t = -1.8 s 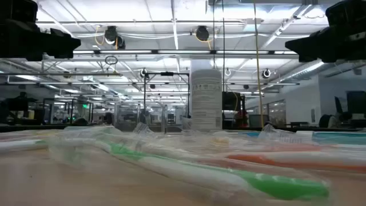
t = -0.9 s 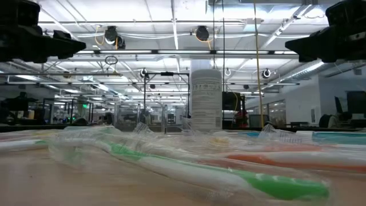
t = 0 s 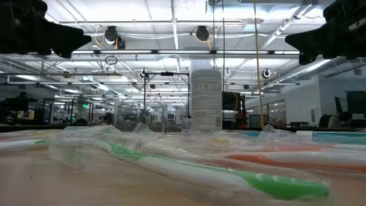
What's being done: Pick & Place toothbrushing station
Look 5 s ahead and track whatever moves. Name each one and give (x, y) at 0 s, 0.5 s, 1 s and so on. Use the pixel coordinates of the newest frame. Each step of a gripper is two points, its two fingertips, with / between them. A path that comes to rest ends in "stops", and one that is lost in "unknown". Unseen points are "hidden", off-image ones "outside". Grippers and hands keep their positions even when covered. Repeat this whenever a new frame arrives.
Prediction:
wrapped orange and white toothbrush: (49, 134) (49, 134) (49, 134) (49, 134) (49, 134) (49, 134) (49, 134) (49, 134) (73, 118) (113, 91) (132, 83)
robot's left gripper: (92, 39)/(83, 32) (92, 41)/(83, 30) (100, 53)/(97, 44) (116, 39)/(114, 31) (125, 55)/(121, 49) (107, 84)/(108, 81) (101, 120)/(99, 119) (91, 140)/(90, 141) (118, 108)/(118, 108) (159, 35)/(160, 35) (149, 61)/(150, 60)
robot's right gripper: (289, 53)/(289, 53) (289, 53)/(289, 53) (286, 29)/(286, 29) (283, 14)/(283, 14) (255, 53)/(255, 53) (249, 77)/(249, 77) stops

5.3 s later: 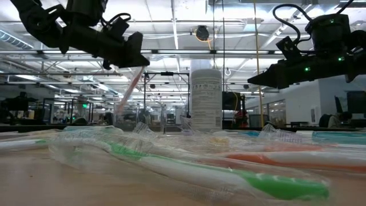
wrapped orange and white toothbrush: (132, 87) (135, 99) stops
small teal mouthwash bottle: (89, 130) (89, 130) (89, 130) (89, 130) (89, 130) (87, 130) (92, 118) (123, 79) (152, 56) (157, 73) (157, 85)
robot's left gripper: (148, 64)/(150, 63) (146, 69)/(151, 67) (141, 57)/(149, 57) (112, 98)/(112, 100) (105, 123)/(101, 129) (101, 135)/(96, 140) (106, 124)/(103, 125) (152, 55)/(149, 56) (161, 44)/(163, 44) (165, 67)/(168, 68) (169, 74)/(171, 73)

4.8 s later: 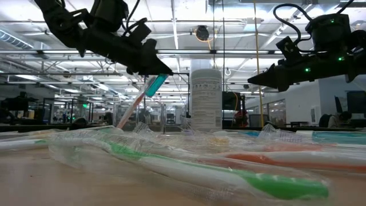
small teal mouthwash bottle: (157, 83) (156, 89) (154, 95) (148, 109) (142, 114) stops
robot's left gripper: (169, 72)/(171, 71) (165, 83)/(167, 82) (164, 82)/(167, 82) (162, 88)/(165, 87) (162, 88)/(164, 87) (156, 80)/(158, 80) (131, 98)/(130, 98) (137, 103)/(137, 103) (141, 98)/(141, 98) (143, 95)/(143, 95) (144, 94)/(144, 94)
robot's right gripper: (249, 79)/(249, 79) (249, 79)/(249, 79) (249, 79)/(249, 79) (249, 79)/(249, 79) (249, 79)/(249, 79) (249, 79)/(249, 79) (249, 79)/(249, 79) (249, 79)/(249, 79) (249, 79)/(249, 79) (249, 79)/(249, 79) (246, 68)/(246, 68)

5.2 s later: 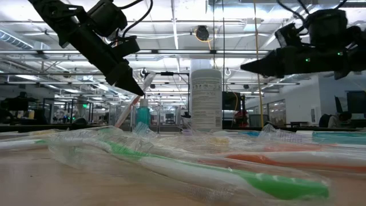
wrapped blue and white toothbrush: (243, 134) (243, 134) (243, 134) (243, 134) (242, 134) (240, 133) (221, 121) (190, 83) (176, 57) (168, 90) (162, 102)
robot's right gripper: (241, 66)/(241, 67) (210, 102)/(208, 102) (222, 124)/(221, 122) (231, 130)/(230, 129) (236, 137)/(236, 135) (225, 132)/(226, 131) (207, 116)/(207, 116) (180, 48)/(180, 48) (172, 33)/(172, 34) (167, 65)/(167, 65) (165, 78)/(166, 78)

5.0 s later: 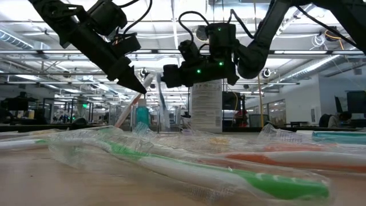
wrapped green and white toothbrush: (37, 142) (37, 142) (37, 142) (37, 142) (37, 142) (37, 142) (37, 142) (37, 142) (38, 137) (53, 133) (76, 123)
robot's left gripper: (146, 92)/(147, 93) (146, 92)/(147, 93) (146, 92)/(147, 93) (147, 92)/(147, 93) (148, 85)/(148, 84) (87, 115)/(86, 114) (104, 112)/(103, 111) (102, 112)/(101, 111) (95, 136)/(94, 131) (97, 137)/(97, 135) (133, 85)/(133, 85)
robot's right gripper: (165, 78)/(166, 78) (163, 77)/(165, 76) (158, 72)/(163, 71) (188, 80)/(191, 76) (235, 90)/(238, 88) (249, 65)/(252, 66) (251, 66)/(254, 68) stops

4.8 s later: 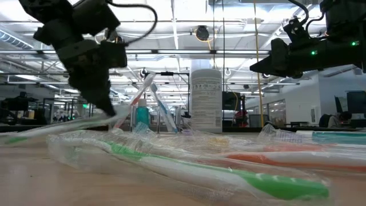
wrapped green and white toothbrush: (67, 126) (89, 118) (110, 111) (132, 104) stops
robot's left gripper: (115, 114)/(115, 114) (129, 48)/(129, 48) (131, 72)/(131, 72) (138, 90)/(139, 90) (136, 91)/(137, 92) (139, 72)/(144, 74) (137, 44)/(141, 43) (136, 47)/(141, 46) stops
robot's right gripper: (252, 67)/(254, 68) (252, 67)/(254, 68) (252, 70)/(254, 70) (252, 70)/(254, 71) (252, 70)/(254, 71) (252, 70)/(254, 71) (247, 67)/(249, 68) (211, 55)/(212, 57) (197, 84)/(198, 84) (195, 88)/(197, 90) (226, 78)/(229, 90)

